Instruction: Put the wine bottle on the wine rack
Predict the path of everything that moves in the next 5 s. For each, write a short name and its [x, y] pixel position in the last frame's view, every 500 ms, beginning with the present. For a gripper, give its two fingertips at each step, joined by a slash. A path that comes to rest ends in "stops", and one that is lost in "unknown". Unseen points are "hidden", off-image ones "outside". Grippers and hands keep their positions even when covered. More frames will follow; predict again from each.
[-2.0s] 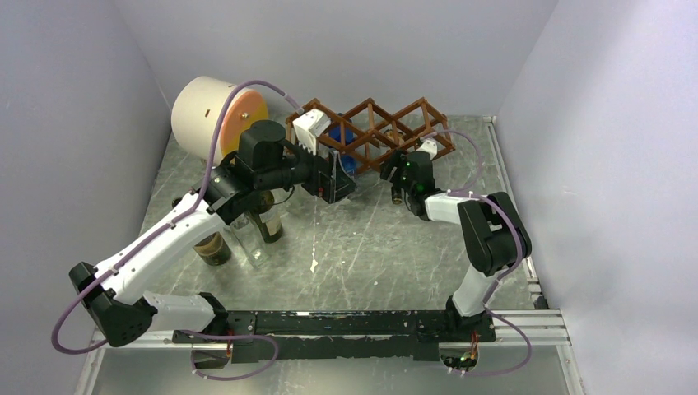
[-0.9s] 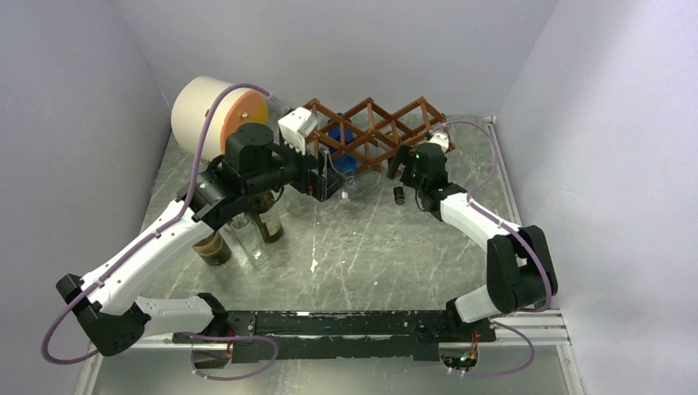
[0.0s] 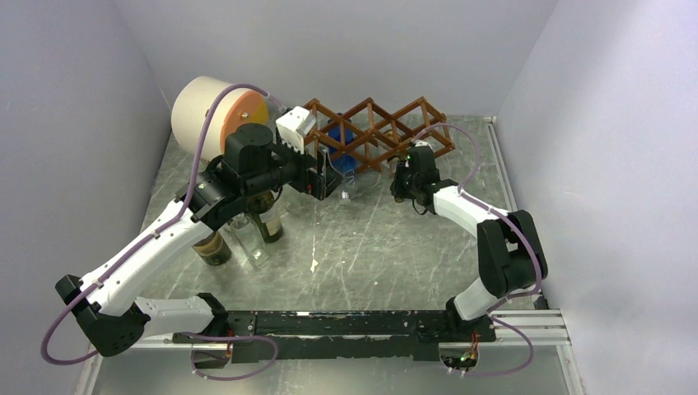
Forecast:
clear glass bottle: [289, 185] [289, 185] [289, 185] [289, 185] [292, 186] [309, 190] [325, 194] [350, 199] [356, 201] stops
robot's left gripper: [318, 162]/[345, 178] [316, 161]/[344, 176] [281, 145]/[316, 157] [239, 135]/[277, 145] [235, 134]/[274, 144] [234, 134]/[273, 143] [240, 136]/[279, 147] [288, 162]/[317, 185] [335, 195]/[350, 222] [350, 203]/[357, 231] [353, 201]/[357, 222]
robot's right gripper: [393, 188]/[401, 189] [388, 185]/[410, 189] [372, 175]/[395, 173] [296, 170]/[318, 161] [274, 160]/[296, 151] [278, 156]/[287, 151] [303, 164]/[312, 158] [349, 164]/[359, 159] [362, 179]/[372, 174] [363, 181]/[373, 176] [363, 180]/[382, 170]

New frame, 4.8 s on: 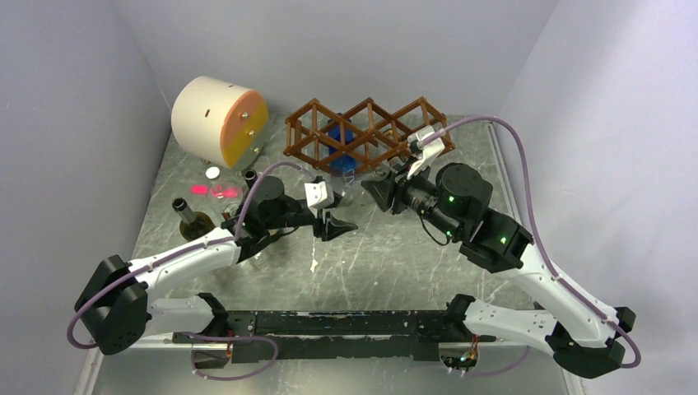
clear glass bottle: [358, 202] [352, 192] [353, 178] [354, 175] [356, 176] [362, 170] [379, 161] [391, 166] [387, 173] [379, 171] [374, 164]
robot's left gripper: [353, 206]/[357, 225] [349, 187]/[354, 208] [345, 159]/[347, 180] [353, 152]/[351, 171] [355, 155]/[352, 173] [355, 155]/[352, 173] [354, 143]/[354, 174] [336, 146]/[352, 183] [318, 153]/[345, 171] [319, 166]/[345, 183] [314, 168]/[339, 186]
robot's right gripper: [364, 180]/[374, 175] [378, 162]/[406, 150] [368, 175]/[399, 162] [360, 190]/[390, 174] [354, 202]/[381, 186] [360, 198]/[380, 188] [379, 181]/[401, 175] [396, 196]/[417, 193] [390, 206]/[410, 203] [375, 198]/[394, 198] [367, 186]/[385, 187]

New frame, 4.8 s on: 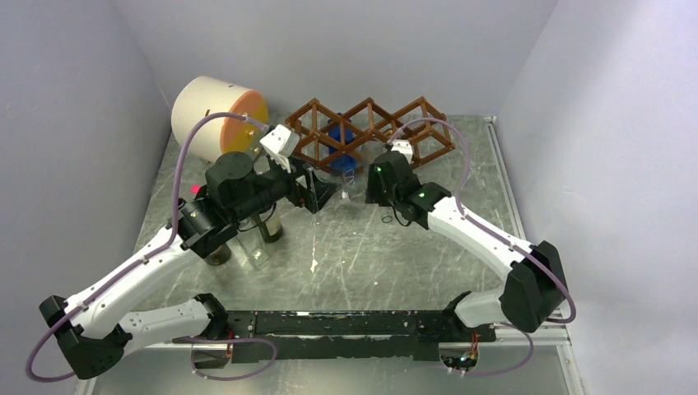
clear glass bottle: [375, 167] [372, 158] [372, 151] stops
robot's left gripper: [315, 166]/[340, 184] [312, 167]/[337, 186] [306, 163]/[330, 184] [304, 166]/[328, 187] [301, 167]/[326, 188] [301, 167]/[326, 189] [303, 168]/[329, 188] [302, 168]/[328, 188] [291, 163]/[319, 181] [232, 148]/[266, 156] [200, 162]/[236, 158]
robot's right gripper: [369, 191]/[388, 192] [361, 178]/[379, 180] [362, 164]/[379, 166] [360, 158]/[377, 160] [358, 156]/[381, 160] [361, 153]/[388, 157] [366, 173]/[382, 175] [362, 168]/[378, 170] [363, 161]/[386, 163] [289, 195]/[309, 182] [243, 194]/[262, 180]

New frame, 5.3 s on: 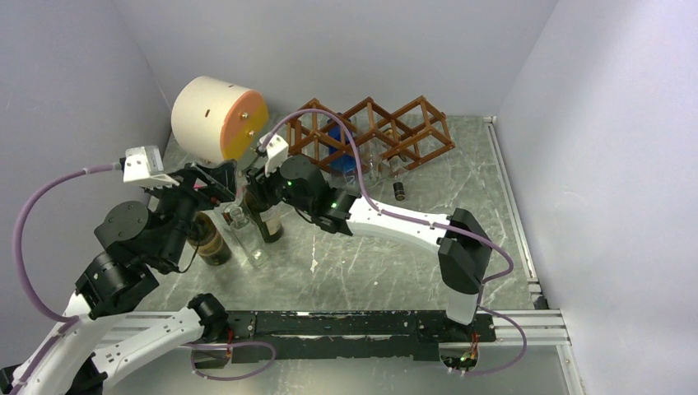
dark wine bottle with cream label: [264, 214] [264, 214] [297, 216] [327, 216] [348, 214] [349, 209] [347, 207] [346, 207] [345, 207] [334, 198] [324, 189]
robot's left gripper: [198, 164]/[233, 158] [198, 165]/[234, 158] [222, 164]/[258, 165] [282, 186]/[309, 202] [326, 219]/[340, 243] [341, 214]/[355, 237] [354, 203]/[363, 230] [354, 205]/[361, 231] [345, 193]/[350, 223] [339, 183]/[340, 210] [333, 167]/[327, 188]
robot's right gripper: [247, 186]/[259, 177] [248, 177]/[251, 174] [282, 183]/[290, 177] [330, 179]/[339, 175] [348, 171]/[358, 168] [357, 169]/[367, 166] [354, 169]/[364, 166] [350, 174]/[367, 167] [381, 176]/[407, 165] [381, 201]/[407, 189] [363, 225]/[387, 210]

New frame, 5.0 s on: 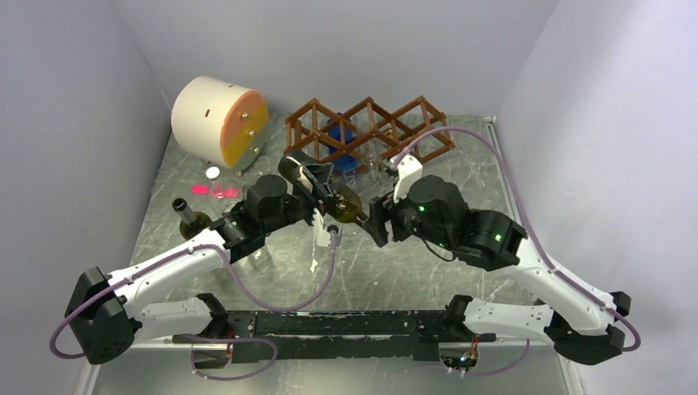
dark wine bottle with cream label: [324, 189] [321, 189] [318, 189] [328, 180] [343, 165] [343, 172] [334, 183] [327, 183] [323, 179] [320, 170] [316, 151]
robot's left gripper: [333, 167]/[328, 189] [332, 168]/[325, 188] [328, 167]/[321, 188] [323, 161]/[320, 187] [319, 162]/[320, 189] [286, 135]/[315, 163] [261, 125]/[300, 138] [257, 132]/[294, 146] [252, 134]/[290, 148] [255, 141]/[291, 157] [240, 136]/[277, 152]
robot's right gripper: [365, 223]/[389, 209] [342, 231]/[360, 218] [343, 230]/[352, 224] [348, 223]/[357, 218] [361, 213]/[372, 208] [360, 218]/[370, 214] [349, 229]/[359, 225] [340, 230]/[349, 227] [329, 223]/[339, 221] [318, 211]/[328, 211] [312, 187]/[321, 188]

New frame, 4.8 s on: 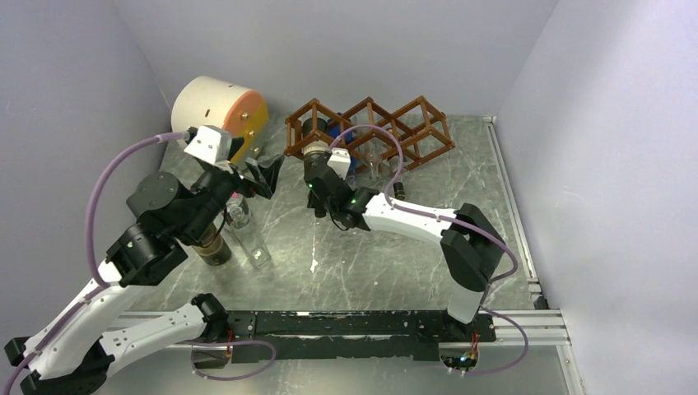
dark wine bottle with cream label: [316, 159] [315, 139] stops
clear square glass bottle: [249, 238] [249, 238] [249, 238] [249, 238] [249, 238] [249, 238] [249, 239] [254, 246] [290, 237] [310, 230] [331, 224]
robot's left gripper: [245, 138]/[282, 154] [245, 137]/[282, 154] [249, 139]/[286, 155] [248, 138]/[285, 155] [229, 134]/[268, 149] [225, 134]/[264, 147] [220, 134]/[259, 147] [219, 134]/[259, 147] [226, 135]/[265, 147] [256, 172]/[289, 186] [289, 207]/[314, 227]
robot's right gripper: [312, 195]/[321, 196] [310, 175]/[319, 177] [305, 163]/[324, 167] [312, 160]/[336, 164] [285, 202]/[304, 189] [247, 227]/[257, 212] [229, 225]/[239, 209] [236, 218]/[240, 212] [278, 212]/[283, 206] [308, 195]/[315, 190] [326, 189]/[334, 185]

